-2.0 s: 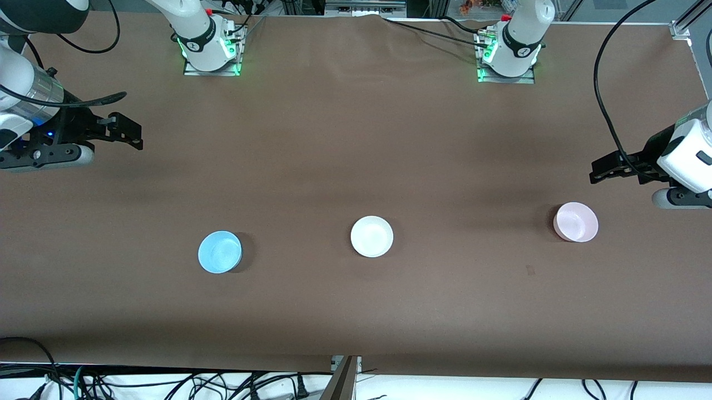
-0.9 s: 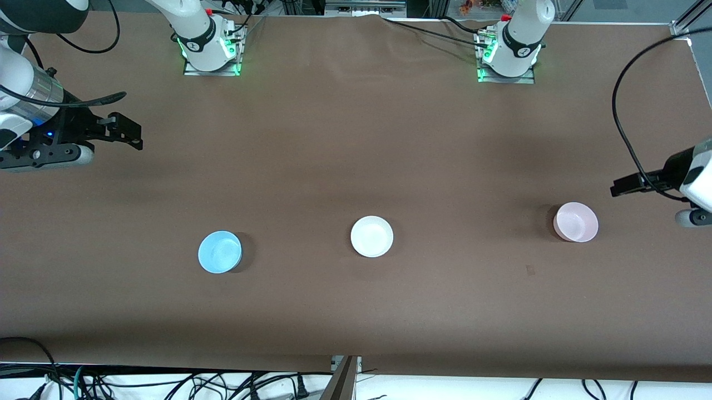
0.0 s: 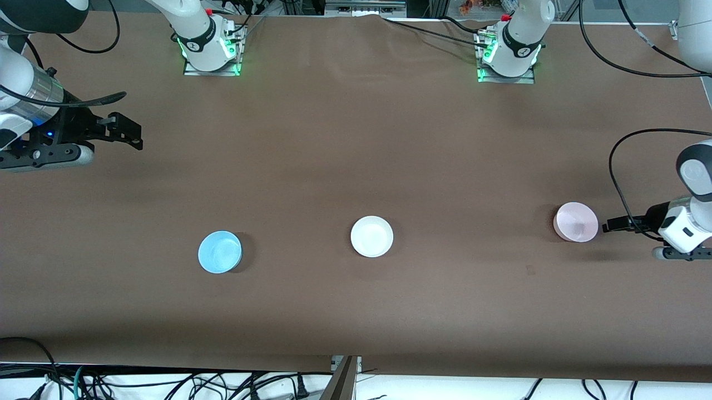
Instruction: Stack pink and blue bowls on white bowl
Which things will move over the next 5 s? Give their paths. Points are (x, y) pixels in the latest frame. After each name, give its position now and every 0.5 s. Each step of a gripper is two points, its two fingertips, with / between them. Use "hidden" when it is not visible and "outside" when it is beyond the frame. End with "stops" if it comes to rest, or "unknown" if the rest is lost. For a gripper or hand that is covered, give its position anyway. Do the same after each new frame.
pink bowl: (575, 222) (575, 222) (575, 222) (575, 222) (574, 222) (566, 222) (540, 222) (460, 218) (405, 225) (379, 236) (374, 238)
blue bowl: (220, 252) (220, 252) (220, 252) (220, 252) (220, 252) (220, 252) (220, 252) (220, 252) (220, 252) (220, 252) (241, 248)
robot's left gripper: (605, 229)/(634, 229) (588, 228)/(614, 229) (583, 226)/(608, 228) (582, 222)/(603, 224) (585, 220)/(599, 222) (591, 221)/(592, 221) (562, 227)/(563, 227) (477, 219)/(478, 219) (420, 222)/(421, 222) (397, 233)/(398, 233) (388, 232)/(389, 232)
robot's right gripper: (95, 151)/(139, 146) (95, 151)/(139, 146) (95, 151)/(139, 146) (95, 151)/(139, 146) (95, 151)/(139, 146) (107, 157)/(150, 152) (136, 187)/(175, 181) (168, 233)/(202, 226) (183, 253)/(212, 247) (197, 252)/(214, 248) (212, 250)/(213, 250)

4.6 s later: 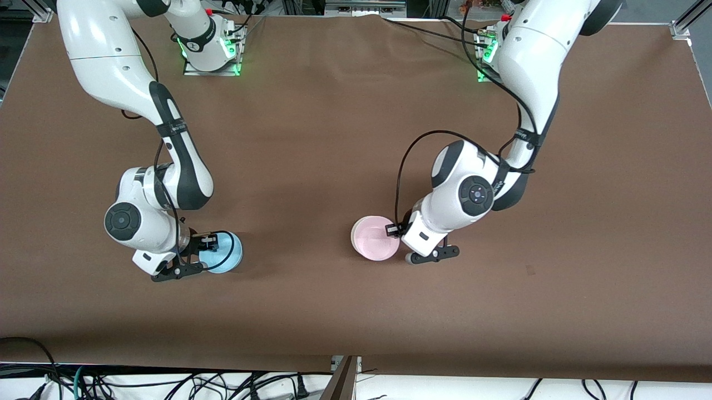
blue bowl: (220, 252) (245, 247) (270, 241) (289, 238) (287, 238) (288, 238) (299, 235) (342, 233) (374, 234) stops
robot's left gripper: (395, 234)/(395, 234) (389, 232)/(389, 232) (392, 234)/(393, 234) (392, 232)/(393, 232) (392, 231)/(392, 231) (388, 231)/(395, 230) (400, 236)/(427, 228) (488, 217)/(523, 211) (546, 186)/(586, 182) (565, 165)/(607, 162) (568, 164)/(611, 162)
robot's right gripper: (198, 252)/(214, 249) (216, 250)/(217, 249) (259, 240)/(259, 240) (267, 237)/(268, 237) (266, 236)/(266, 236) (266, 236)/(266, 236) (274, 232)/(275, 232) (332, 222)/(332, 223) (358, 223)/(358, 224) stops

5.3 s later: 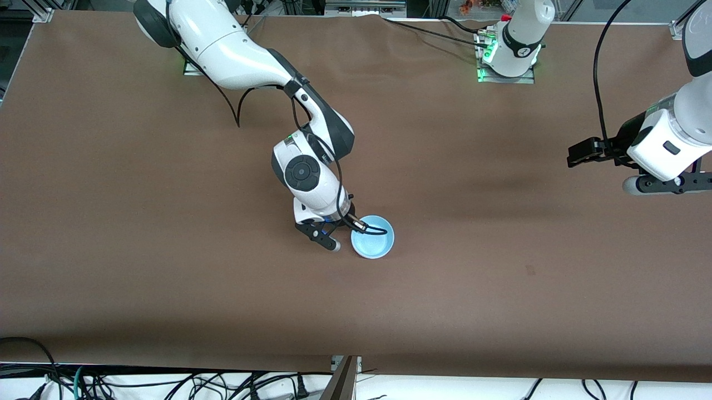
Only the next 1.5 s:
robot's right gripper: (352, 226)/(357, 229) (330, 228)/(351, 244) (250, 218)/(283, 229) (136, 149)/(178, 147)

